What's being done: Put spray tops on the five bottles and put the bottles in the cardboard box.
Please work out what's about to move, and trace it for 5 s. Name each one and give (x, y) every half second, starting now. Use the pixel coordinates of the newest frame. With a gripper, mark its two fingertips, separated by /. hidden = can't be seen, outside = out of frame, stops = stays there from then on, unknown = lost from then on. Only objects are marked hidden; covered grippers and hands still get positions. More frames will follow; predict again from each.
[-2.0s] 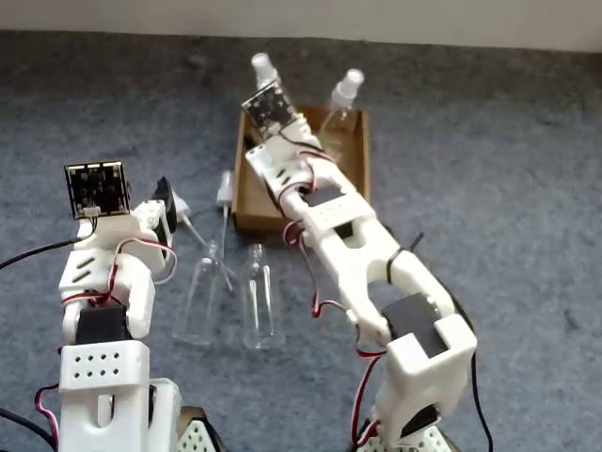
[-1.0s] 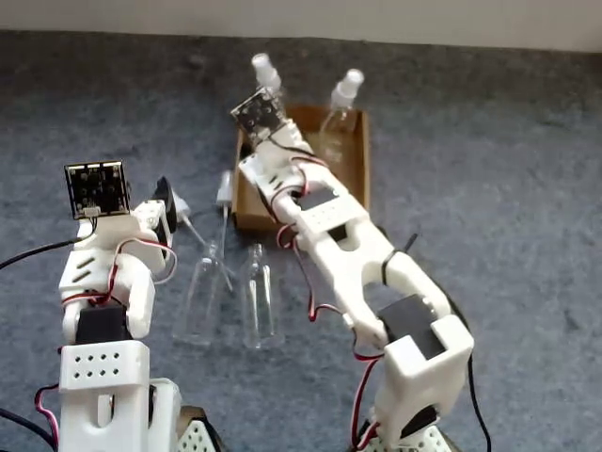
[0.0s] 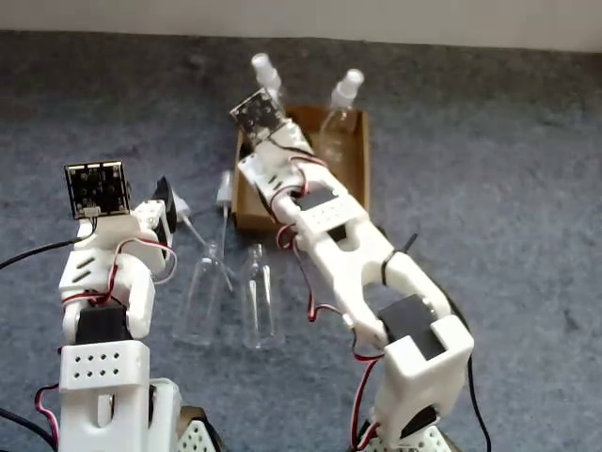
clear plastic bottle: (262, 299) (262, 299) (262, 299) (262, 299) (262, 299) (262, 299) (262, 299) (295, 307) (329, 314) (375, 339) (375, 341)
left gripper: (127, 186)/(164, 177) (127, 186)/(164, 177) (127, 186)/(164, 177) (127, 186)/(164, 177) (122, 191)/(159, 182) (96, 213)/(133, 208) (55, 196)/(95, 186) (78, 186)/(118, 176) (101, 177)/(141, 166) (153, 196)/(193, 188) (162, 206)/(198, 200)
right gripper: (245, 143)/(288, 120) (244, 142)/(294, 111) (242, 127)/(295, 97) (245, 124)/(304, 96) (253, 180)/(321, 146) (288, 268)/(353, 226) (237, 294)/(287, 270) (272, 296)/(314, 278) (308, 299)/(341, 287) (356, 341)/(388, 328) (356, 344)/(388, 331)

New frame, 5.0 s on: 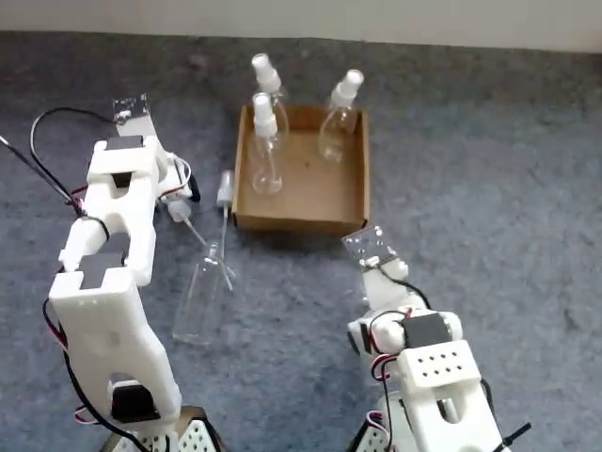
clear plastic bottle: (375, 341) (375, 341) hidden (466, 311) hidden hidden hidden hidden hidden hidden hidden
clear plastic bottle: (200, 297) (175, 304) (180, 303) stops
white spray top with tube: (191, 225) (169, 198) (148, 203) (166, 292) (185, 303) (184, 304) (184, 304) (184, 304) (161, 278) (174, 248) (197, 217)
left gripper: (162, 206)/(198, 200) (152, 169)/(171, 166) (140, 179)/(164, 176) (169, 247)/(193, 252) (195, 263)/(217, 270) (194, 265)/(216, 271) (194, 265)/(216, 271) (194, 265)/(216, 271) (162, 229)/(190, 231) (165, 200)/(195, 198) (176, 172)/(208, 167)
right gripper: (356, 344)/(388, 331) (356, 344)/(388, 331) (411, 315)/(443, 315) (457, 278)/(489, 286) (465, 273)/(497, 281) (471, 264)/(502, 273) (472, 258)/(503, 267) (473, 252)/(504, 262) (435, 197)/(468, 204) (379, 218)/(413, 216) (317, 257)/(352, 245)

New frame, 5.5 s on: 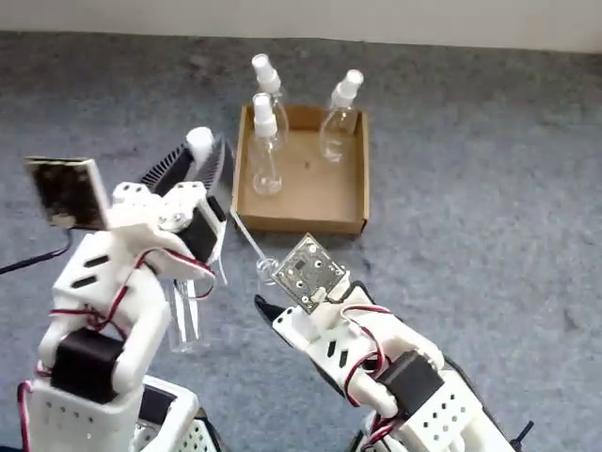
clear plastic bottle: (290, 299) (290, 299) (295, 296) (298, 285) (293, 278) (287, 270) (281, 263) (288, 275) (295, 268) (291, 204) (260, 216)
white spray top with tube: (220, 186) (236, 205) (268, 235) (277, 235) (274, 230) (271, 224) (268, 218) (262, 237) (266, 232) (290, 155) (256, 158)
left gripper: (186, 144)/(221, 137) (209, 169)/(241, 167) (249, 207)/(277, 208) (257, 209)/(286, 215) (230, 206)/(263, 209) (203, 202)/(240, 204) (176, 199)/(217, 199) (181, 198)/(220, 201) (187, 203)/(225, 208) (203, 223)/(245, 236) (226, 225)/(285, 264)
right gripper: (256, 297)/(292, 274) (256, 297)/(292, 274) (261, 294)/(297, 272) (273, 282)/(308, 263) (267, 271)/(302, 247) (261, 259)/(296, 232) (256, 247)/(291, 217) (245, 262)/(281, 232) (244, 254)/(284, 228) (265, 175)/(315, 160) (232, 183)/(282, 166)

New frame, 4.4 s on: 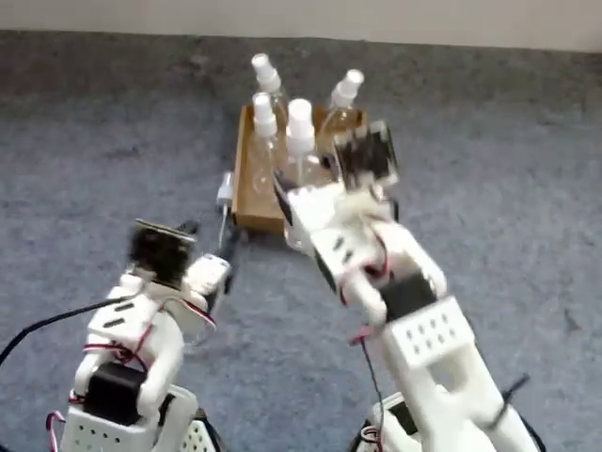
clear plastic bottle: (301, 201) (253, 219) (288, 201) (314, 183) (324, 166) (324, 170) (329, 172) (329, 172) (333, 175) (337, 177) (341, 172)
white spray top with tube: (300, 153) (247, 160) (290, 148) (322, 138) (331, 133) (330, 139) (335, 143) (336, 144) (340, 149) (345, 151) (360, 145)
left gripper: (198, 222)/(235, 229) (227, 226)/(285, 266) (224, 223)/(283, 255) (218, 219)/(269, 243) (201, 217)/(234, 225) stops
right gripper: (276, 172)/(325, 158) (224, 186)/(274, 168) (265, 175)/(314, 160) (296, 161)/(342, 149) (308, 139)/(346, 135) (309, 146)/(345, 140) (315, 149)/(350, 143) (316, 148)/(351, 142) (321, 148)/(357, 142) (325, 149)/(367, 142) (325, 145)/(372, 138)

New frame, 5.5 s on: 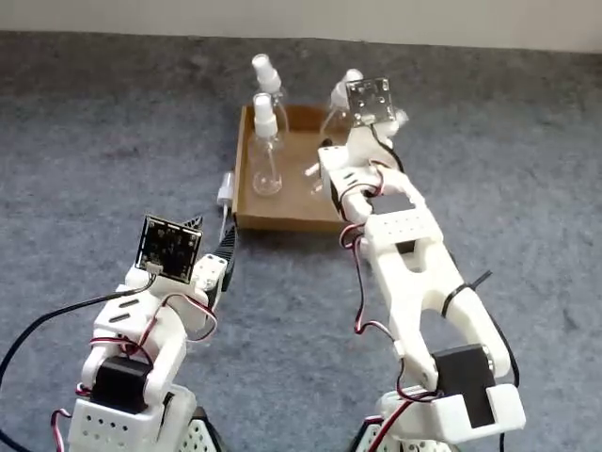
clear bottle with white spray top: (340, 117) (325, 120) (325, 120) hidden (322, 119) (323, 118) (323, 117) (318, 113) (312, 111) (311, 124) (315, 111)
clear plastic bottle: (344, 167) (318, 182) (318, 182) (318, 182) (319, 181) (322, 179) (324, 179) (328, 176) (338, 168) (369, 144) (409, 129)
white spray top with tube: (374, 139) (342, 151) hidden hidden hidden hidden hidden hidden hidden hidden hidden
right gripper: (326, 140)/(376, 135) (341, 156)/(391, 146) (304, 167)/(357, 154) (301, 163)/(354, 149) (310, 163)/(356, 153) (318, 164)/(354, 158) (320, 163)/(353, 158) (323, 160)/(355, 158) (332, 151)/(364, 153) (365, 119)/(397, 127) (408, 101)/(440, 112)

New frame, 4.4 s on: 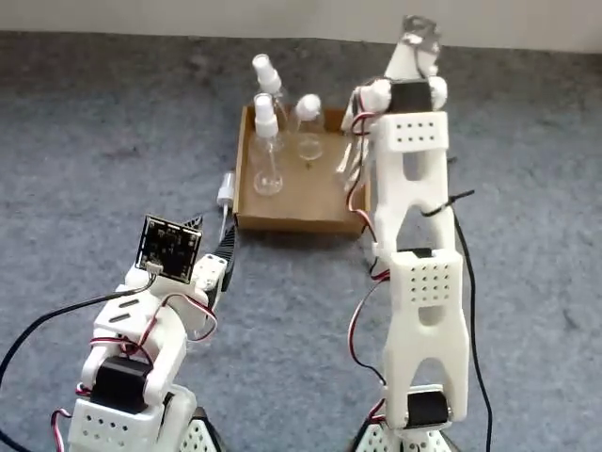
clear bottle with white spray top: (309, 128) (315, 110) (314, 114) stops
clear plastic bottle: (360, 148) (403, 127) (437, 138) (471, 149) (432, 235) (378, 315) (369, 331) stops
right gripper: (356, 124)/(388, 131) (403, 99)/(435, 109) (432, 112)/(464, 121) (462, 125)/(493, 132) (412, 187)/(444, 190) (352, 294)/(385, 282) (346, 278)/(387, 261) (384, 204)/(424, 192) (414, 161)/(452, 153) (423, 174)/(458, 168) (428, 182)/(461, 177)

